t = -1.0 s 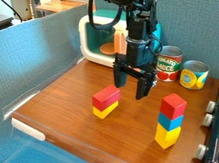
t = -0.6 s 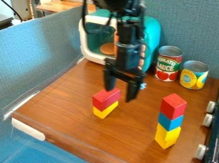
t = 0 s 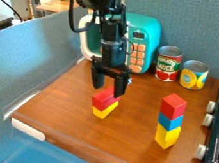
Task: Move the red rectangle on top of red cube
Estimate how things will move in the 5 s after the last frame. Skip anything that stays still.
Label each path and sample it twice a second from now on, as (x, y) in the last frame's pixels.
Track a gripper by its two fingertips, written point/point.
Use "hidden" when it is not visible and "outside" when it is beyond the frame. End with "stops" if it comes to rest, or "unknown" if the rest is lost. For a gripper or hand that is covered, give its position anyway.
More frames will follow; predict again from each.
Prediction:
red rectangular block: (106, 98) (106, 98) (109, 97) (122, 88) (153, 60) (165, 58) (177, 86) (174, 96) (172, 94) stops
black robot gripper: (98, 87)/(118, 97) (100, 91)/(118, 100) (104, 90)/(117, 98) (117, 79)/(130, 86) (146, 51)/(161, 58) (158, 48)/(174, 55) (171, 76)/(187, 85) (169, 87)/(183, 97) (167, 85)/(182, 95) (167, 84)/(182, 94) (166, 83)/(183, 94)

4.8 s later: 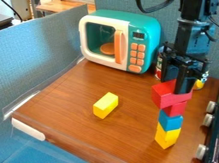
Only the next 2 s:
black robot gripper: (167, 83)/(182, 94) (165, 83)/(184, 95) (160, 70)/(182, 83) (146, 49)/(169, 60) (133, 52)/(154, 63)

